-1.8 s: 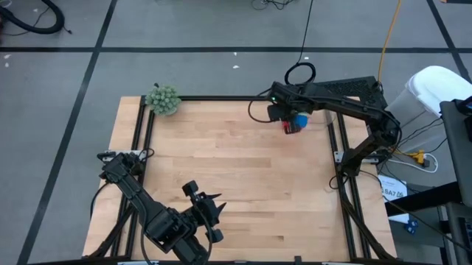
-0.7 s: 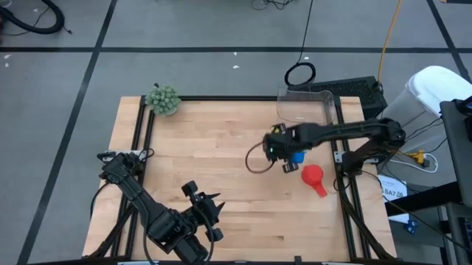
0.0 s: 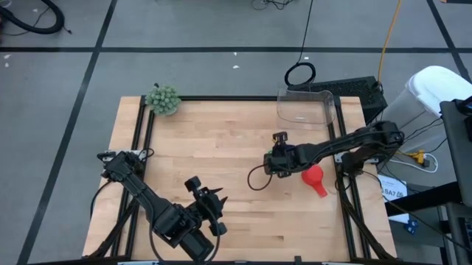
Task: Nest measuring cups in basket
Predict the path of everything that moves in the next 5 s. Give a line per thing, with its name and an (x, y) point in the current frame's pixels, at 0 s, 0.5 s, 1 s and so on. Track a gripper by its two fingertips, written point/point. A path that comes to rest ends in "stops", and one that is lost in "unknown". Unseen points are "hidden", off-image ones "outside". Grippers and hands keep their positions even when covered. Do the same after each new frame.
robot's left gripper: (223, 188)/(227, 196) (223, 188)/(228, 196) (223, 188)/(228, 196) (223, 188)/(228, 196) (223, 188)/(228, 196) (223, 188)/(228, 196) (229, 178)/(233, 186) (250, 168)/(252, 176) (263, 162)/(263, 170) (267, 153)/(267, 161) (267, 154)/(267, 162)
robot's right gripper: (273, 149)/(273, 148) (272, 157)/(272, 156) (272, 160)/(272, 157) (273, 165)/(272, 160) (270, 171)/(268, 163) (273, 164)/(272, 154) (308, 167)/(311, 158) (324, 191)/(324, 181) (329, 201)/(328, 191) (327, 200)/(325, 193) (323, 195)/(323, 188)

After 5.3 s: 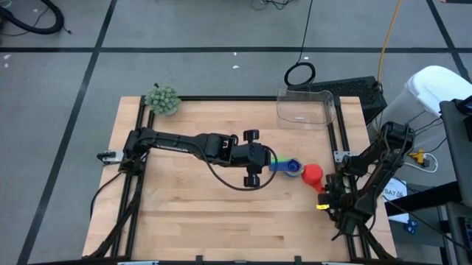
red measuring cup: (313, 177) (314, 168) (319, 162) (298, 167) (277, 172) (264, 175) (261, 175) (258, 175) (254, 173) (250, 173) (248, 180)
robot's left gripper: (267, 154)/(267, 163) (267, 157)/(267, 166) (268, 158)/(268, 166) (268, 159)/(268, 167) (257, 160)/(257, 169) (234, 158)/(236, 165) (240, 178)/(240, 185) (242, 171)/(241, 177) (244, 179)/(244, 179) (236, 183)/(236, 183) (234, 187)/(234, 188)
robot's right gripper: (321, 191)/(321, 184) (321, 184)/(321, 183) (326, 176)/(326, 176) (313, 187)/(313, 187) (291, 201)/(291, 201) (274, 182)/(274, 182) (271, 183)/(271, 183) (274, 188)/(274, 188) (275, 189)/(275, 189) (296, 191)/(288, 179) (304, 186)/(294, 170)

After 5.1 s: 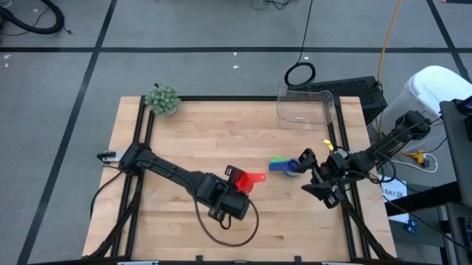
red measuring cup: (248, 181) (241, 180) (237, 181) (238, 182) (234, 182) (232, 182) stops
robot's left gripper: (235, 190)/(234, 190) (224, 188)/(224, 189) (225, 192)/(224, 192) (228, 192)/(227, 194) (229, 190)/(226, 196) (230, 184)/(227, 192) (236, 179)/(235, 188) (243, 163)/(244, 173) (256, 152)/(256, 161) (226, 125)/(229, 134) (221, 138)/(224, 148)
robot's right gripper: (304, 186)/(295, 170) (310, 181)/(300, 165) (289, 178)/(287, 162) (290, 178)/(287, 162) (291, 179)/(287, 164) (285, 177)/(285, 161) (291, 166)/(294, 149) (305, 171)/(305, 158) (290, 176)/(288, 159) (286, 176)/(285, 160) (282, 170)/(281, 155)

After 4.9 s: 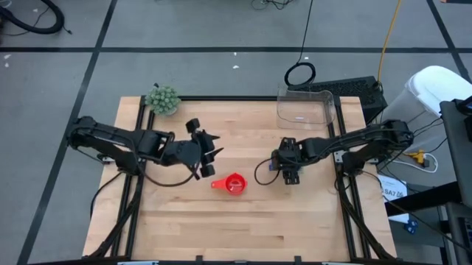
stack of blue, green and purple measuring cups: (288, 166) (290, 165) (291, 166) (294, 166) (297, 166) (297, 166) (298, 166) (298, 166) (298, 166) (298, 166) hidden

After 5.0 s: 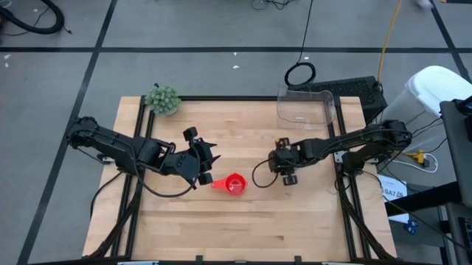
red measuring cup: (231, 184) (231, 184) (231, 184) (232, 184) (234, 183) (239, 182) (245, 180) (244, 179) (245, 178) stops
robot's left gripper: (218, 144)/(221, 154) (208, 140)/(212, 150) (191, 145)/(196, 155) (189, 148)/(194, 158) stops
robot's right gripper: (278, 167)/(277, 160) (248, 180)/(245, 172) (227, 186)/(225, 178) (220, 184)/(218, 177) (224, 188)/(222, 181) (233, 188)/(231, 181) (236, 187)/(232, 174) (236, 187)/(232, 170) (237, 186)/(233, 170) (235, 181)/(234, 175) (237, 186)/(233, 173)

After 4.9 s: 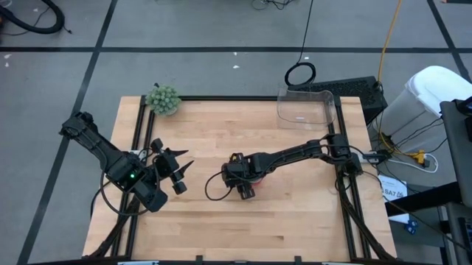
red measuring cup: (248, 177) (249, 177) (249, 176) (253, 174) (257, 170) (259, 169) (264, 160) hidden (305, 102) (310, 106) (312, 108)
robot's right gripper: (236, 185)/(233, 173) (238, 184)/(235, 172) (239, 182)/(236, 173) (238, 176)/(236, 171) (239, 169)/(238, 168) (242, 170)/(242, 169) (247, 150)/(247, 149) (269, 100)/(269, 99) (294, 86)/(294, 85) (302, 94)/(302, 93) (301, 94)/(301, 93)

